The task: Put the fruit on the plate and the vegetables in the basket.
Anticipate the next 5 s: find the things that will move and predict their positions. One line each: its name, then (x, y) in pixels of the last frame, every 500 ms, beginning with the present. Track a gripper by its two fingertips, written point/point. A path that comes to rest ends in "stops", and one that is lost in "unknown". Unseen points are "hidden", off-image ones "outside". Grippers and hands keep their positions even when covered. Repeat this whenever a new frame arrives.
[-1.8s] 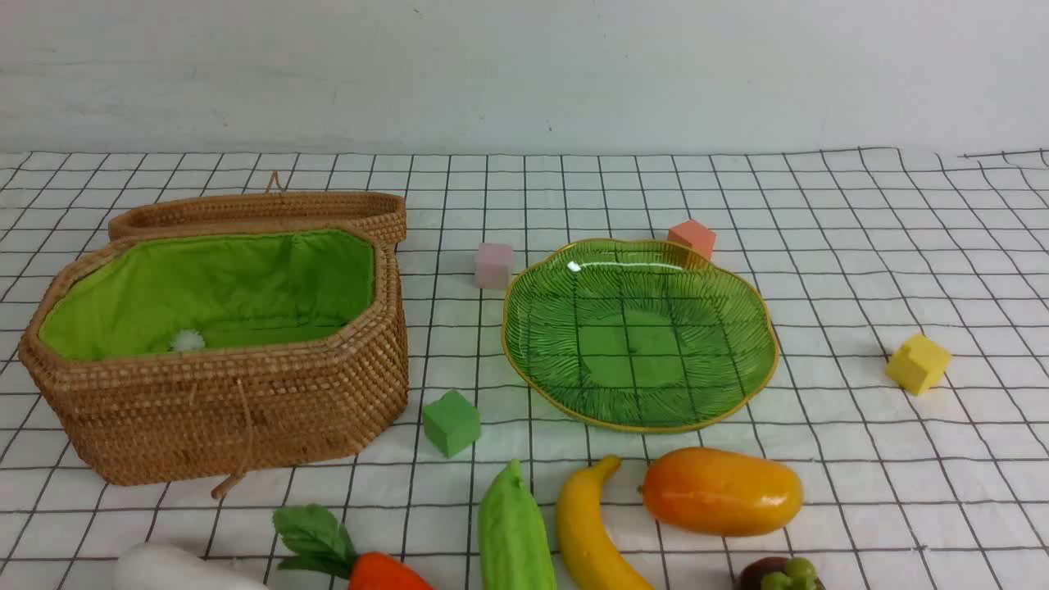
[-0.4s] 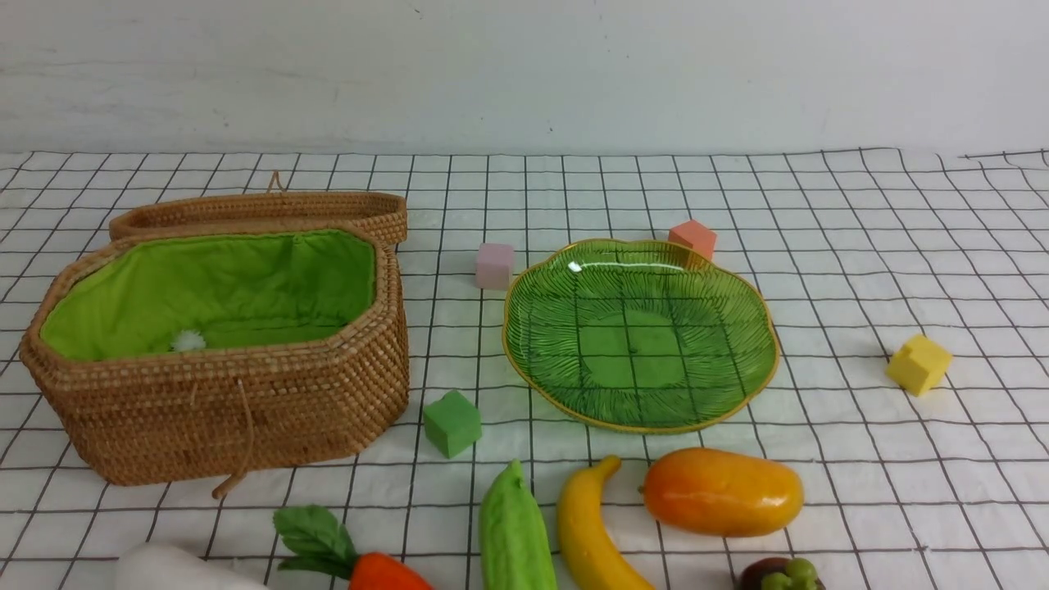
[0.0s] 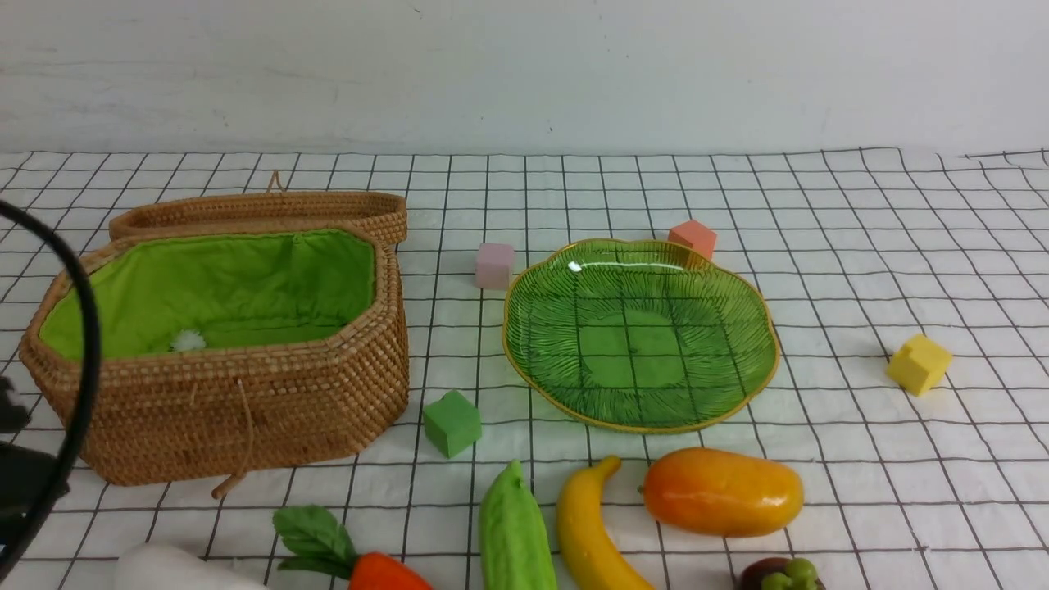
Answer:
white radish: (197, 583) (197, 583) (197, 583) (197, 583) (191, 588) (179, 423) (175, 279) (220, 342) (223, 356) stops
robot's left gripper: outside/(39, 476) outside/(177, 561) outside/(225, 557) outside/(213, 569) outside (92, 469)/(164, 406) (132, 300)/(169, 236) (113, 272)/(178, 206) (171, 550)/(260, 480) outside/(434, 583) outside/(439, 579)

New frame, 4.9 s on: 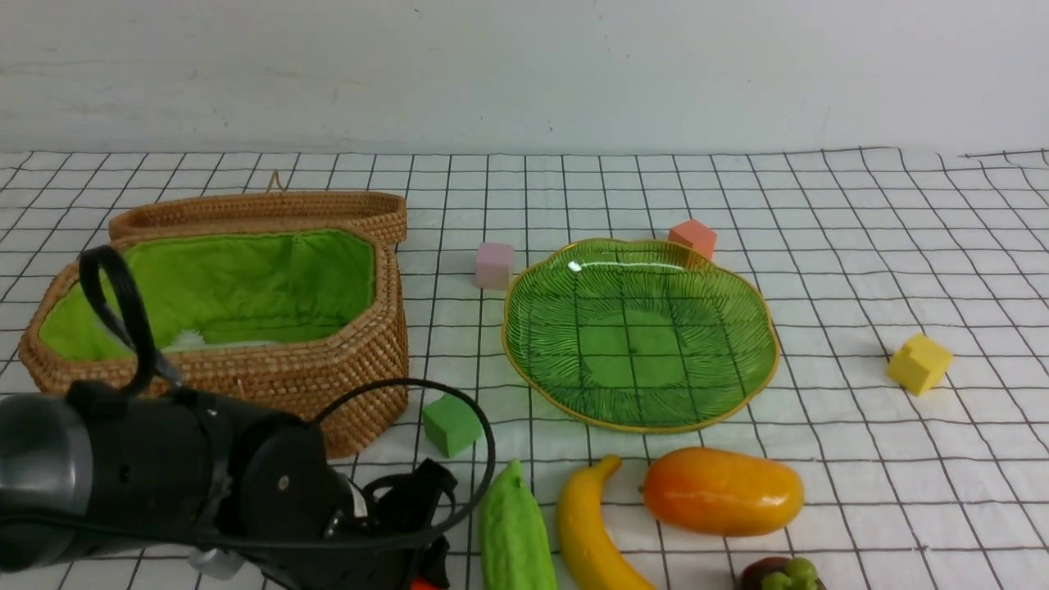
orange carrot with leaves: (387, 582) (339, 490) (292, 398) (254, 325) hidden hidden (254, 325) stops
green cucumber: (518, 546) (519, 546) (520, 546) (521, 546) (521, 546) (508, 544) (277, 312) (174, 208) (245, 290) (258, 310) (257, 311)
robot's left gripper: outside/(440, 588) (256, 437)/(277, 379) (151, 303)/(173, 243) (172, 300)/(252, 257) (451, 506)/(539, 486) (481, 588)/(555, 577) (311, 306)/(387, 301) (84, 235)/(155, 202) (188, 279)/(279, 237) outside outside

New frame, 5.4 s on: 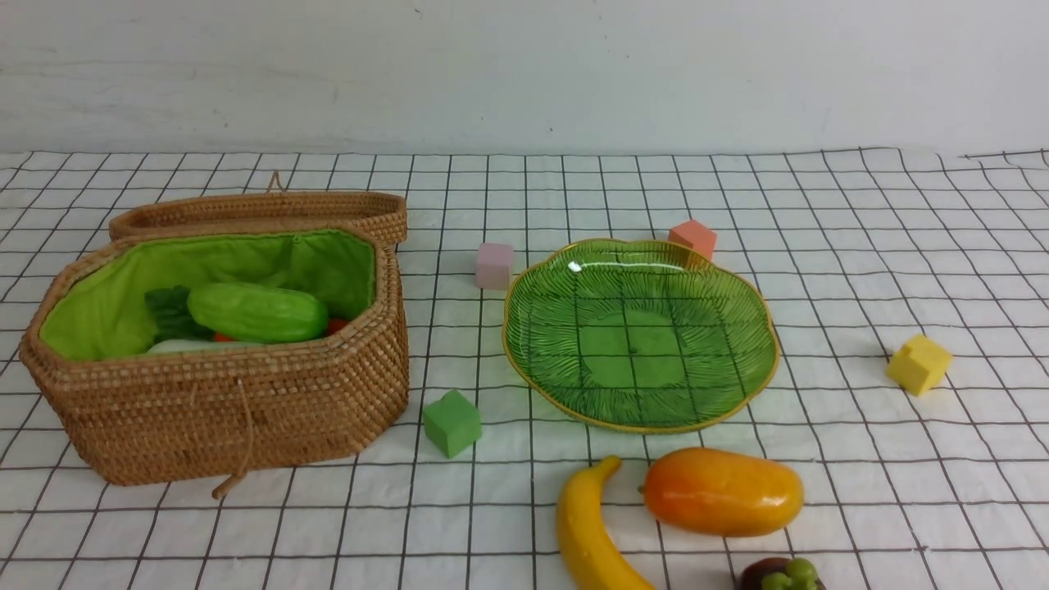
yellow banana: (590, 536) (590, 536) (590, 536) (590, 536) (590, 536) (590, 536) (590, 536) (567, 439) (528, 279) (570, 320) (590, 333)
robot's right gripper: outside outside outside outside outside outside outside/(695, 569) outside (490, 311)/(535, 308) (542, 310)/(581, 328) (635, 232)/(695, 227)

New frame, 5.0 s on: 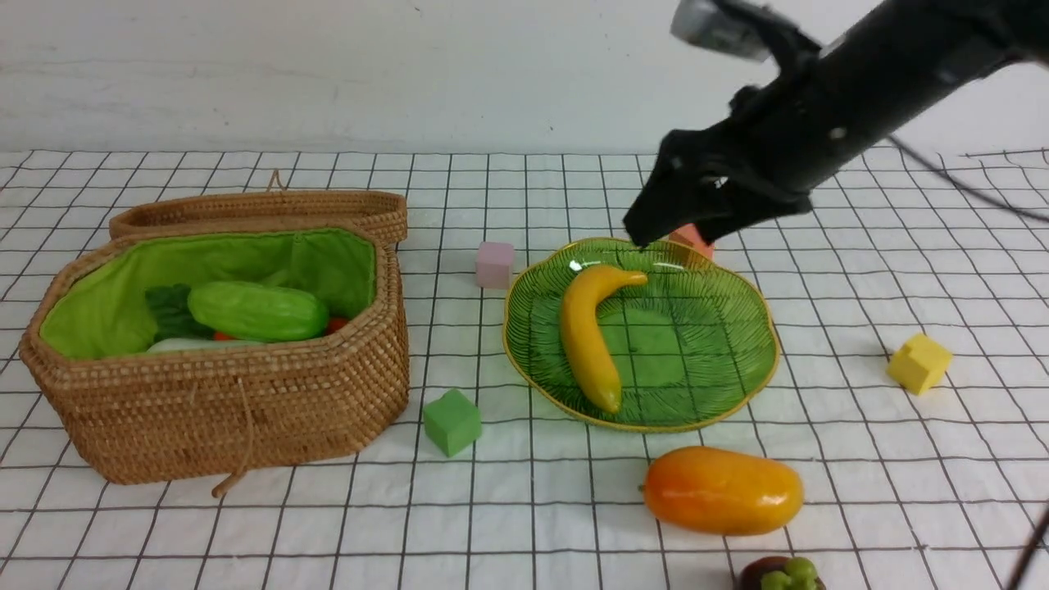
orange mango: (721, 492) (721, 492) (695, 463) (631, 390) (652, 318) (653, 349) (654, 364) stops
purple mangosteen: (777, 583) (777, 583) (777, 583) (777, 583) (777, 583) (777, 583) (777, 583) (775, 562) (762, 409) (743, 274) (722, 308)
robot's right gripper: (635, 232)/(695, 227) (742, 515)/(761, 445) (727, 533)/(742, 468) (678, 479)/(690, 419) (649, 301)/(700, 285) (672, 326)/(740, 315) (756, 508)/(826, 484) outside/(794, 584) (721, 365)/(783, 353) (691, 256)/(747, 258) (706, 239)/(775, 237)

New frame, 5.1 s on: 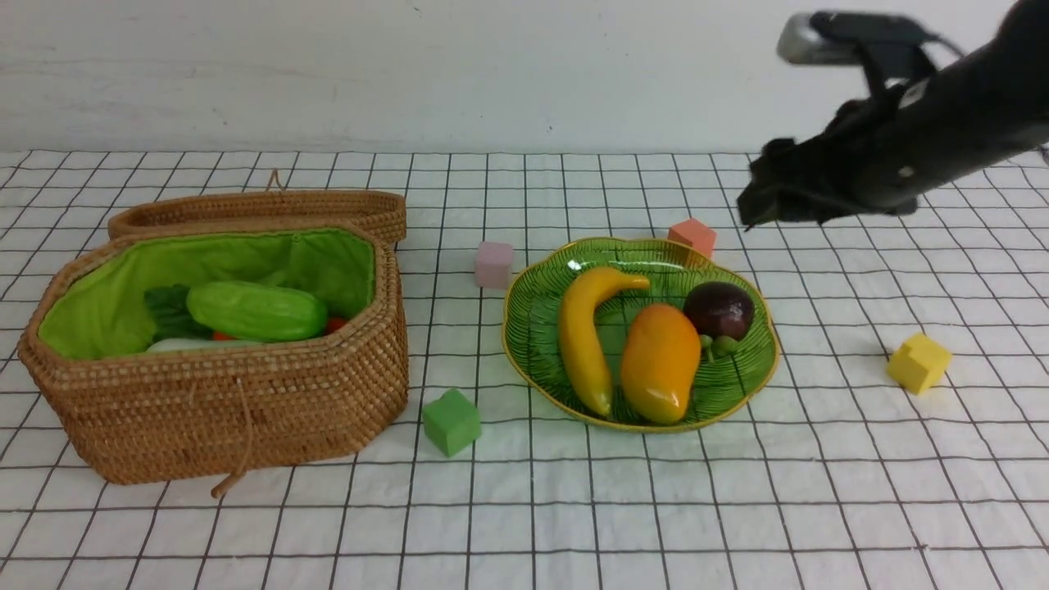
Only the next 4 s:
robot's right gripper: (744, 211)/(809, 205) (999, 465)/(999, 465) outside outside outside stops

